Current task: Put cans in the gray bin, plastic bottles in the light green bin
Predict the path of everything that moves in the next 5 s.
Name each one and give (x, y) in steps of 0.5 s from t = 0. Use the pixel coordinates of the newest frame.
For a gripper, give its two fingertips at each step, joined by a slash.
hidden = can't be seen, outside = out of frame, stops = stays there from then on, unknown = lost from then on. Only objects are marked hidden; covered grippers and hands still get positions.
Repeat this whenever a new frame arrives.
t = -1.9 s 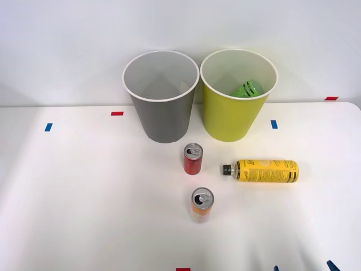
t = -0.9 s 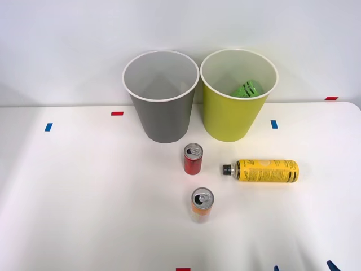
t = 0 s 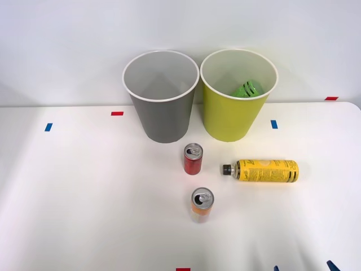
robot's right gripper: (279, 270)/(328, 265) (279, 270)/(328, 265) (279, 270)/(328, 265) (279, 270)/(328, 265) (279, 270)/(328, 265) outside/(325, 266) (276, 249)/(321, 237) (269, 214)/(308, 204) (263, 201)/(299, 188) (267, 204)/(302, 185) (285, 209)/(311, 174)

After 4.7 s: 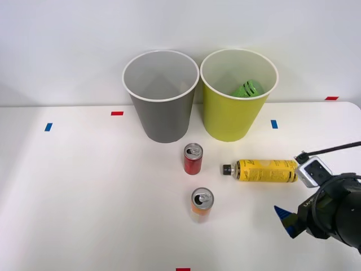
yellow plastic bottle with black cap: (263, 171) (263, 171) (263, 171) (263, 171) (263, 171) (263, 171) (263, 171) (263, 171) (263, 171) (264, 173) (255, 172)
robot's right gripper: (277, 207)/(311, 183) (289, 207)/(303, 167) (285, 203)/(283, 162) (268, 197)/(263, 159) (266, 196)/(262, 159) (257, 191)/(254, 155) (250, 192)/(248, 158) (250, 189)/(249, 155) (251, 191)/(250, 158) (251, 181)/(251, 167) (242, 175)/(242, 172)

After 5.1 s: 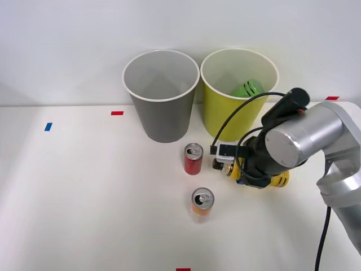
yellow plastic bottle with black cap: (253, 172) (243, 156) (235, 132) (231, 83) (239, 52) (253, 32) (261, 25) (254, 52) (247, 78) (244, 89) (244, 89)
robot's right gripper: (240, 174)/(240, 171) (226, 158)/(227, 155) (222, 132)/(223, 129) (216, 82)/(218, 79) (233, 8)/(236, 7) outside (260, 6)/(262, 6) (248, 13)/(267, 13) (240, 19)/(273, 14) (268, 49)/(305, 39) (318, 96)/outside

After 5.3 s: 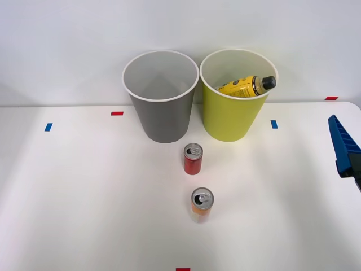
robot's right gripper: (336, 119)/outside (343, 148)/outside (332, 153)/outside (317, 169)/outside (294, 204)/(342, 201) (283, 241)/(332, 235) (277, 266)/(324, 259) (282, 263)/(330, 259) stops

